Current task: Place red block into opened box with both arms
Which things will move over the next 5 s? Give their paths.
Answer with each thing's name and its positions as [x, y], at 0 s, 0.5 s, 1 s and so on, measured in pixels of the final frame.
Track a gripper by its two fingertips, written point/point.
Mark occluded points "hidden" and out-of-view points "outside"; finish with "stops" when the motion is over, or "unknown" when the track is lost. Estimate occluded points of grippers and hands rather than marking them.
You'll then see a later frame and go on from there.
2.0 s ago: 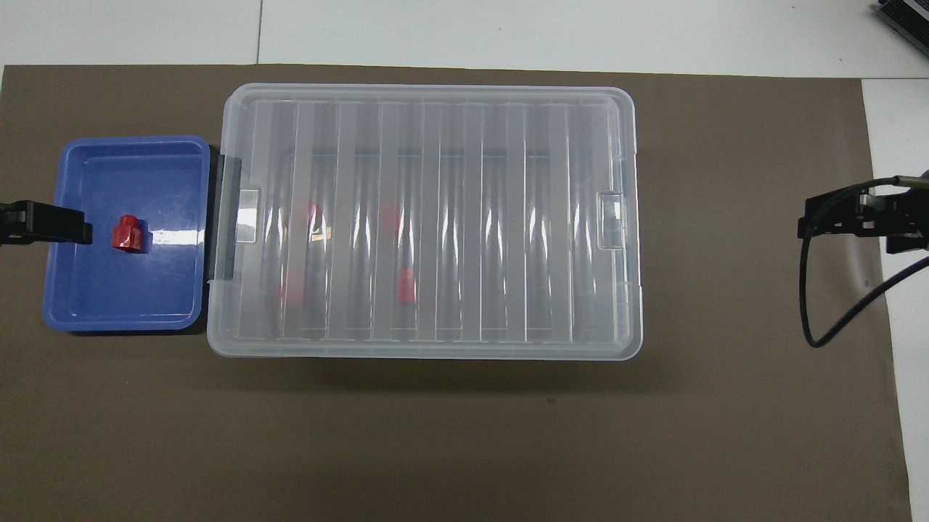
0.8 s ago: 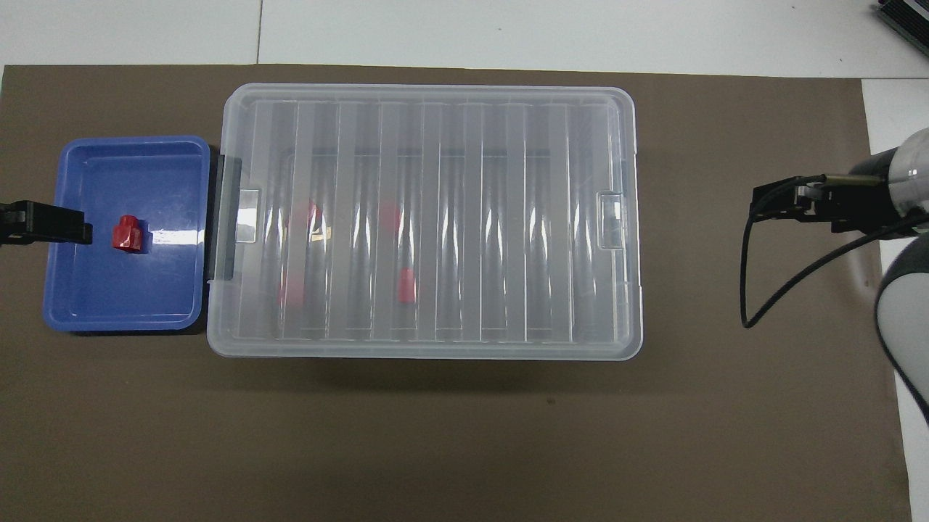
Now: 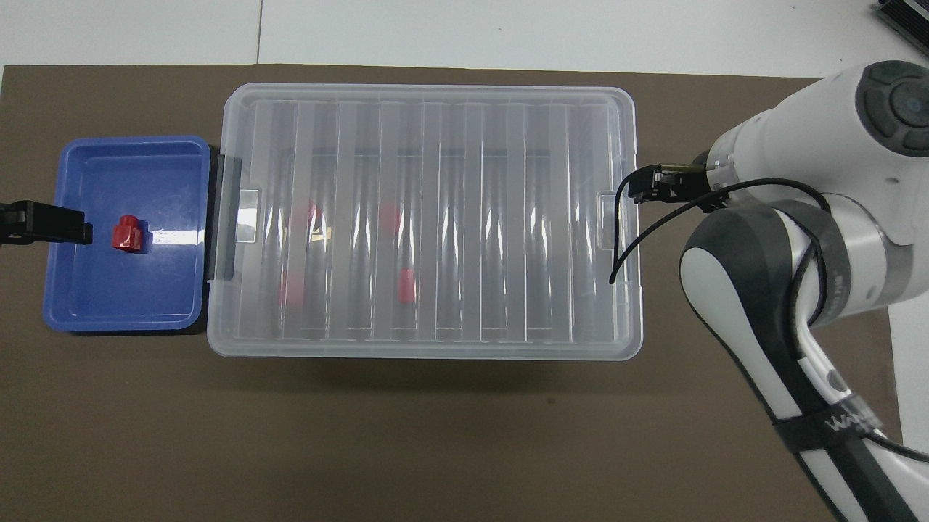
clear plastic box lid: [427, 220] [427, 220] [428, 220] [438, 220] [475, 220] [513, 220] [554, 222] [567, 222] stops
robot's left gripper: [80, 231]/outside [80, 231]/outside [80, 231]/outside [80, 231]/outside [81, 233]/outside [66, 231]/outside [48, 214]/outside [101, 211]/[40, 213] [130, 234]/[76, 231] [134, 236]/[82, 231] [138, 235]/[87, 230]
robot's right gripper: [704, 205]/[642, 197] [682, 220]/[622, 214] [679, 223]/[619, 220] [699, 224]/[637, 223] [741, 220]/[679, 228] [771, 212]/[712, 232] [797, 203]/[744, 235] [810, 199]/[761, 235] [808, 194]/[755, 229] [796, 201]/[730, 224] [862, 205]/[779, 198]

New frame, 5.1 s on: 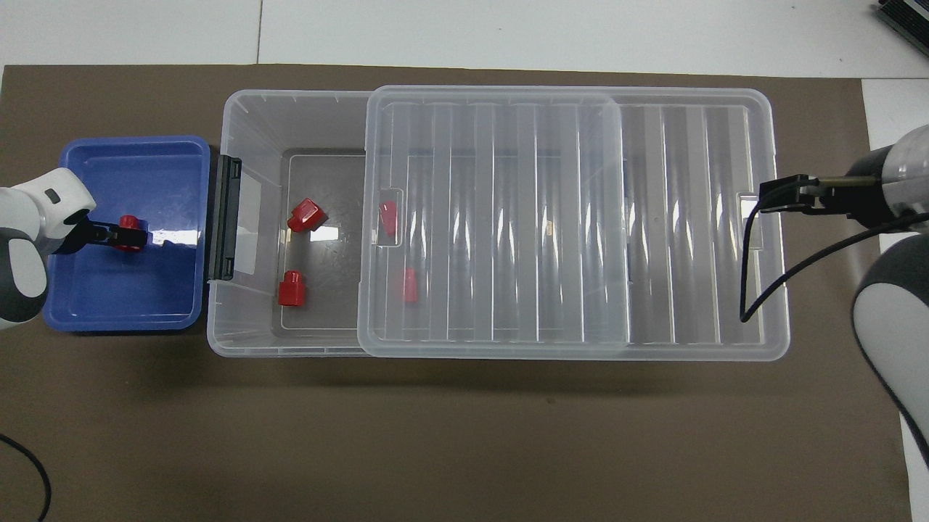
red block: [128, 233] [128, 233] [86, 225] [117, 214] [199, 216] [316, 243] [324, 261] stops
robot's left gripper: [138, 236]/[90, 230] [130, 236]/[112, 234] [96, 230]/[75, 229] [145, 207]/[120, 213] [275, 205]/[251, 213] [323, 239]/[303, 246] [330, 258]/[311, 265] [337, 260]/[318, 265] [341, 259]/[317, 266] [346, 251]/[305, 263] [309, 224]/[263, 239]
robot's right gripper: [882, 201]/[797, 191] [926, 236]/[837, 221] [925, 246]/[836, 231] outside/[841, 232] [922, 236]/[837, 218] [900, 221]/[819, 204] [887, 240]/[807, 224] stops

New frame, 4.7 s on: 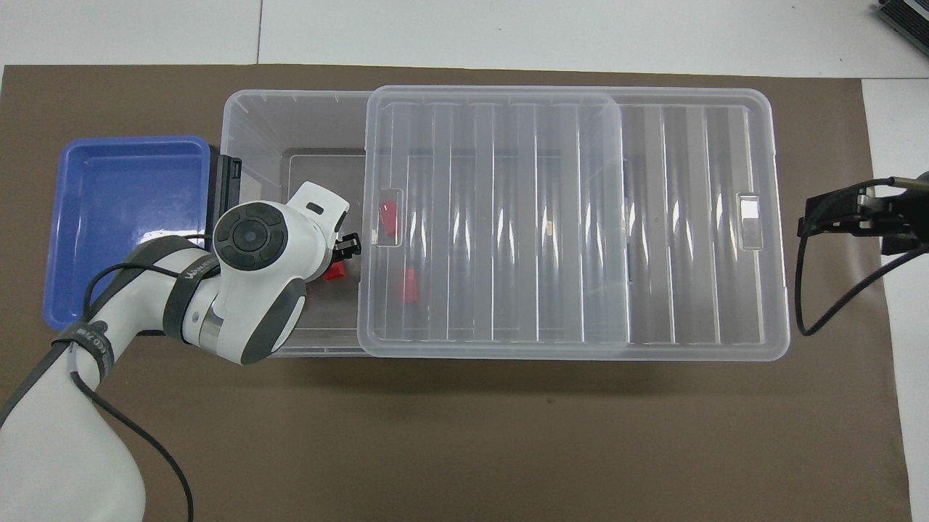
clear plastic box lid: [572, 222] [572, 222] [572, 222] [572, 222] [572, 222] [572, 222] [572, 222] [572, 222] [572, 222] [560, 222] [537, 221]
robot's left gripper: [338, 241]/[297, 254] [280, 214]/[221, 229] [151, 211]/[72, 218] [89, 241]/[2, 242] [86, 252]/outside [85, 259]/outside [85, 268]/outside stops
robot's right gripper: [883, 244]/[805, 228] [884, 244]/[805, 228] [884, 244]/[805, 228] [884, 245]/[805, 229] [884, 245]/[805, 229] [883, 245]/[805, 229] [877, 238]/[822, 225] [847, 214]/[846, 214] [804, 202]/[804, 202] [775, 196]/[775, 196] [742, 190]/[742, 189]

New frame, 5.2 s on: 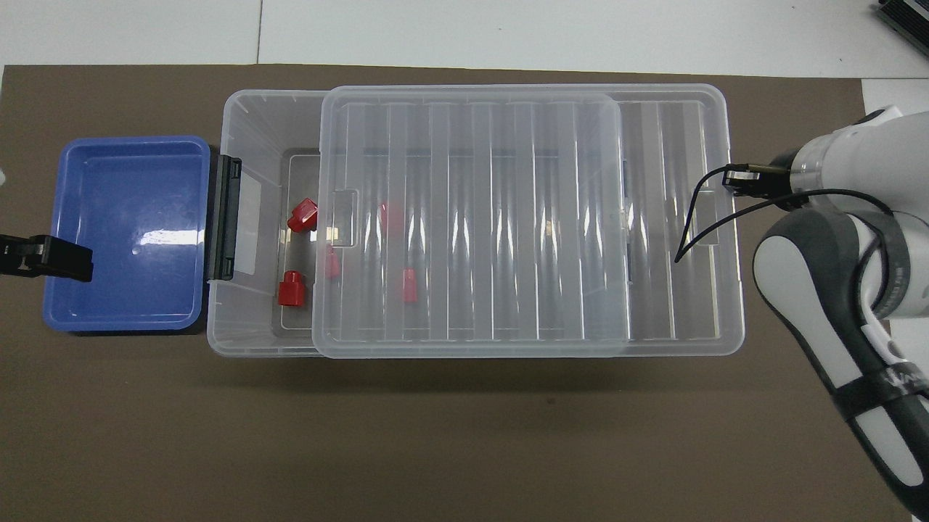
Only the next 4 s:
clear plastic box lid: [527, 220] [474, 220] [449, 220] [434, 220] stops
robot's right gripper: [726, 189]/[725, 189] [683, 189]/[682, 189] [656, 192]/[656, 192] [644, 193]/[643, 193] [660, 192]/[660, 192] [751, 220]/[709, 212] [865, 231]/[788, 211] [890, 239]/[809, 221] [881, 249]/[799, 233]

